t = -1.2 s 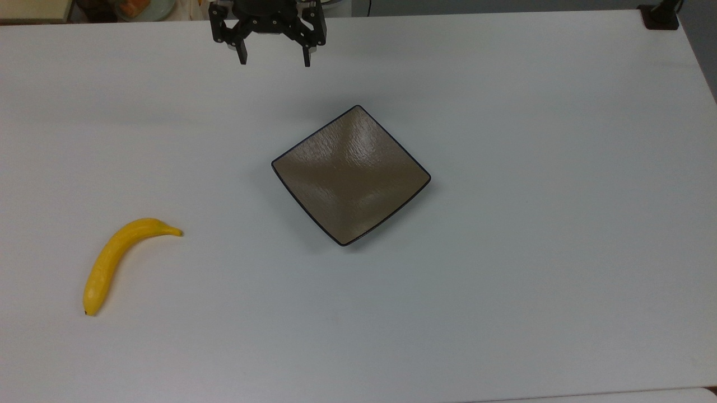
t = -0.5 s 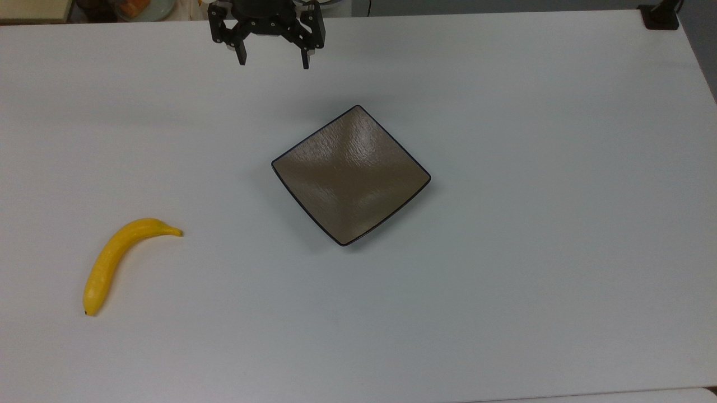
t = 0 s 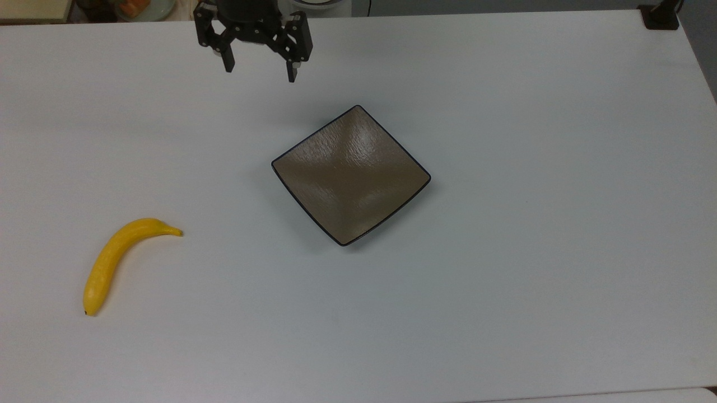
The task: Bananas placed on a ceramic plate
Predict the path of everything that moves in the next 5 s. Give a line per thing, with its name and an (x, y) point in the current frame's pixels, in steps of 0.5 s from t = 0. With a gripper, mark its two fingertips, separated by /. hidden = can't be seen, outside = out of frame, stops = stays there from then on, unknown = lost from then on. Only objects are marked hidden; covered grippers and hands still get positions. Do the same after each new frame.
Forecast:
yellow banana: (118, 251) (118, 251) (118, 251) (118, 251) (117, 251) (108, 252) (107, 244) (153, 214) (240, 181) (313, 162) (347, 169)
gripper: (232, 70)/(289, 79) (176, 132)/(226, 150) (129, 169)/(168, 194) (90, 213)/(120, 244) (94, 238)/(122, 267) (98, 254)/(109, 263) (94, 244)/(105, 254) (146, 214)/(158, 224) (227, 191)/(241, 199) (296, 171)/(312, 177) (322, 166)/(351, 175)

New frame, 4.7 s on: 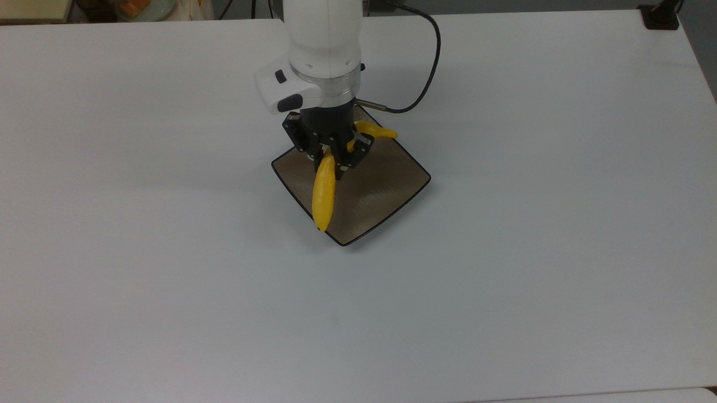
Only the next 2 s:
yellow banana: (339, 160) (353, 177) (356, 181) stops
gripper: (320, 169)/(337, 175) (312, 161)/(358, 174) (290, 118)/(345, 122) (267, 64)/(325, 63) (265, 44)/(322, 43)

